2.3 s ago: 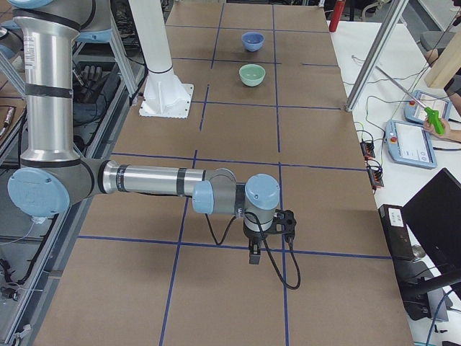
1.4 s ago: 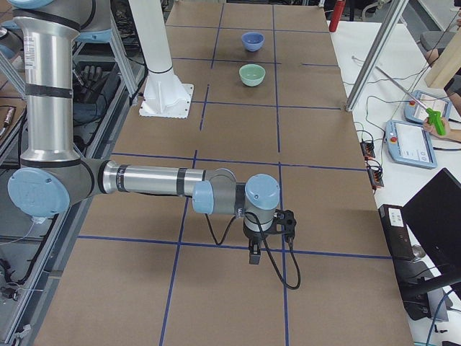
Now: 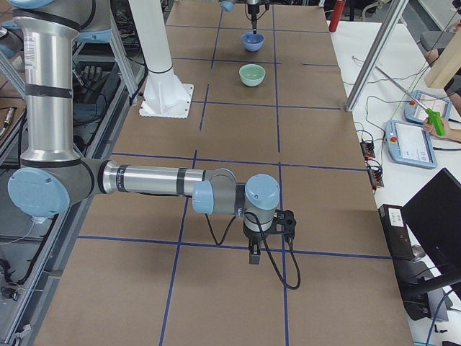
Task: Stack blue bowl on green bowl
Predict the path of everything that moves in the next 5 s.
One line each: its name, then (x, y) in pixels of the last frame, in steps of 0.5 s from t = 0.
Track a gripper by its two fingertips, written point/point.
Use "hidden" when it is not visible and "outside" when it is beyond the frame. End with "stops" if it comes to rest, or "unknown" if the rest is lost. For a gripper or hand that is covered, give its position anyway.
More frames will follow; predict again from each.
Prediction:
blue bowl: (253, 42) (252, 42) (253, 39) (254, 27) (256, 16) (257, 17) (257, 35) (257, 54) (255, 61) (254, 66) (253, 68)
robot's left gripper: (252, 32)/(252, 38) (250, 39)/(250, 43) (249, 39)/(249, 39) (247, 29)/(247, 29) (255, 7)/(255, 8) (252, 17)/(252, 17) (252, 39)/(252, 39) (252, 53)/(252, 53) (250, 61)/(250, 61) stops

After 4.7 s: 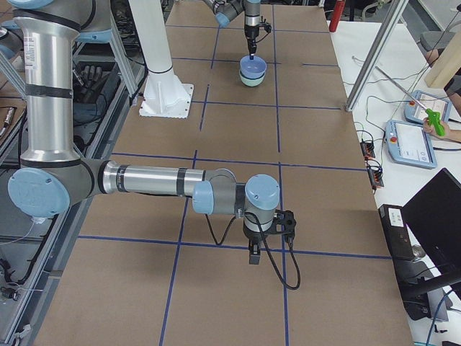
robot's left gripper: (249, 62)/(249, 63) (249, 59)/(251, 63) (258, 46)/(258, 51) (271, 22)/(267, 29) (270, 3)/(266, 9) outside outside stops

